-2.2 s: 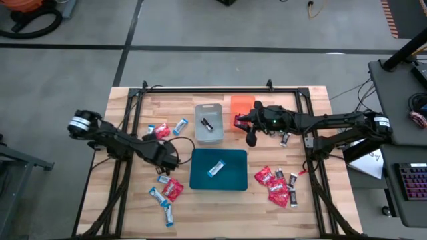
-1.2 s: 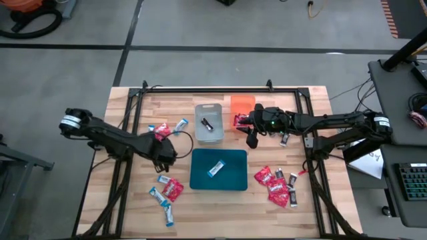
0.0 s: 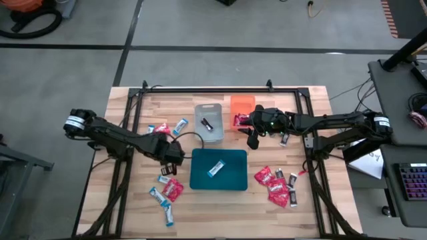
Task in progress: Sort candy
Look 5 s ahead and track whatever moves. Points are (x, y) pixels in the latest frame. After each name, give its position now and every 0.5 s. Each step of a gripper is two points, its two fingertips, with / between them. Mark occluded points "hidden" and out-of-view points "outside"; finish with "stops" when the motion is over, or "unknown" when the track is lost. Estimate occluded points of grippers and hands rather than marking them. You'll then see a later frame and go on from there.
blue candy bar: (163, 167) (163, 161) hidden hidden hidden (195, 146) (208, 149) (212, 153) (213, 154) hidden hidden
robot's left gripper: (168, 154)/(169, 156) (165, 151)/(168, 155) (162, 149)/(167, 155) (165, 148)/(165, 149) (170, 147)/(170, 147) (197, 144)/(197, 144) (210, 149)/(210, 149) (212, 151)/(212, 151) (211, 151)/(211, 154) (198, 149)/(198, 153) (191, 146)/(192, 150)
robot's right gripper: (238, 129)/(239, 125) (239, 131)/(241, 126) (239, 132)/(241, 128) (239, 133)/(240, 128) (238, 133)/(239, 129) (227, 139)/(227, 134) (213, 145)/(212, 136) (211, 150)/(209, 142) (211, 154)/(211, 154) (221, 157)/(221, 155) (231, 160)/(232, 155)

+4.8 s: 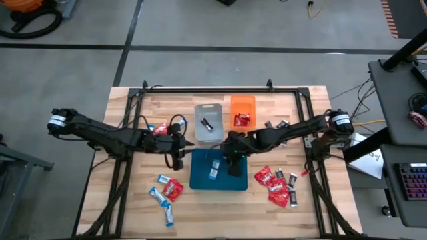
black candy bar: (270, 129) (270, 129) (270, 129) (270, 129) (270, 129) (271, 129) (272, 130) hidden hidden (207, 117) (206, 117)
robot's left gripper: (194, 145)/(195, 149) (188, 147)/(189, 151) (188, 139)/(189, 143) (184, 134)/(185, 137) (179, 131)/(181, 134) (179, 130)/(181, 133) (179, 130)/(181, 133) (179, 130)/(181, 133) (180, 128)/(182, 131) (179, 125)/(182, 128) (182, 122)/(187, 128)
robot's right gripper: (223, 160)/(223, 156) (238, 153)/(239, 148) (247, 131)/(248, 130) (263, 120)/(263, 120) (272, 127)/(273, 126) (266, 130)/(271, 126) (267, 128)/(268, 128) (263, 115)/(263, 115) (226, 104)/(226, 104) (213, 108)/(214, 106) (214, 110)/(217, 105)

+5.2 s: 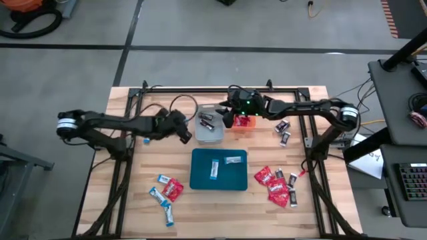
blue candy bar: (180, 126) hidden hidden hidden hidden (205, 125) (207, 124) (209, 123) (214, 129) (223, 144) (232, 159)
robot's left gripper: (180, 120)/(186, 125) (175, 123)/(180, 128) (175, 126)/(179, 129) (175, 122)/(176, 122) (188, 118)/(188, 118) (202, 127)/(202, 127) (207, 127)/(207, 127) (208, 126)/(208, 126) (204, 125)/(206, 129) (191, 126)/(194, 132) (184, 127)/(187, 132)
robot's right gripper: (217, 110)/(220, 105) (218, 116)/(221, 110) (218, 118)/(220, 112) (217, 123)/(219, 116) (213, 131)/(214, 123) (207, 125)/(209, 118) (207, 123)/(210, 116) (208, 122)/(208, 121) (212, 122)/(213, 122) (231, 156)/(231, 155) (233, 163)/(232, 159)

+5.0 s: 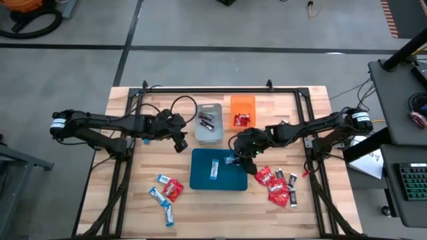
blue candy bar: (232, 159) (223, 162) (218, 165) stops
red candy packet: hidden hidden hidden (159, 132) (157, 132) (157, 132) (157, 132) hidden (185, 137) stops
robot's left gripper: (184, 127)/(187, 132) (181, 129)/(184, 134) (166, 129)/(171, 134) (161, 129)/(166, 134) (158, 130)/(163, 135) (161, 131)/(162, 131) (163, 128)/(163, 128) (173, 123)/(173, 123) (176, 123)/(176, 124) (177, 128)/(177, 128) (185, 138)/(185, 138)
robot's right gripper: (233, 163)/(232, 159) (236, 163)/(235, 155) (237, 158)/(236, 150) (236, 157)/(235, 149) (235, 157)/(234, 149) (235, 157)/(234, 149) (234, 157)/(233, 148) stops

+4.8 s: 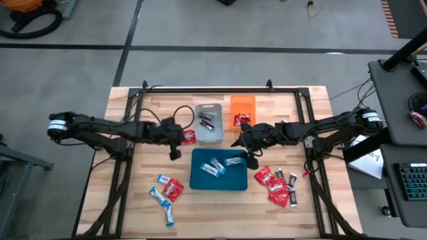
red candy packet: (185, 137) (185, 137) (185, 137) (187, 137) (189, 135) (189, 134) (191, 129) (193, 124) (199, 124) (209, 126) (214, 125)
robot's left gripper: (185, 139)/(185, 139) (185, 134)/(185, 134) (183, 130)/(186, 138) (184, 131)/(188, 141) (185, 133)/(187, 138) (185, 134)/(185, 135) (185, 128)/(185, 128) (188, 120)/(189, 120) (197, 124)/(197, 125) (209, 127)/(209, 127) (215, 127)/(215, 128)
robot's right gripper: (232, 155)/(231, 147) (231, 155)/(230, 146) (231, 155)/(230, 146) (230, 154)/(229, 146) (227, 145)/(228, 136) (225, 140)/(226, 131) (221, 126)/(223, 116) (220, 129)/(222, 120) (215, 137)/(216, 126) (211, 131)/(213, 121) (211, 127)/(212, 119)

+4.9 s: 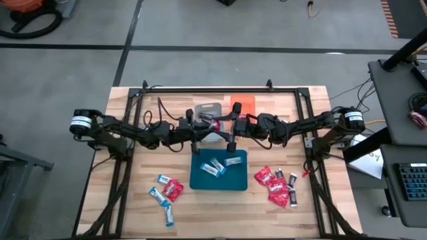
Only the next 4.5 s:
red candy packet: (214, 125) (215, 126) (215, 125) (237, 120) (243, 119) stops
robot's left gripper: (214, 127)/(214, 128) (215, 127)/(215, 128) (214, 125)/(215, 130) (201, 120)/(205, 127) (183, 123)/(188, 128) (162, 128)/(168, 131) (146, 133)/(152, 135) (145, 135)/(151, 136) (149, 135)/(150, 135) (159, 127)/(159, 127)
robot's right gripper: (211, 128)/(213, 119) (211, 124)/(212, 122) (212, 121)/(213, 120) (237, 96)/(238, 96) (242, 99)/(247, 96) (237, 100)/(243, 97) (236, 103)/(241, 99) (236, 103)/(241, 99) (235, 104)/(241, 99) (234, 106)/(239, 102)

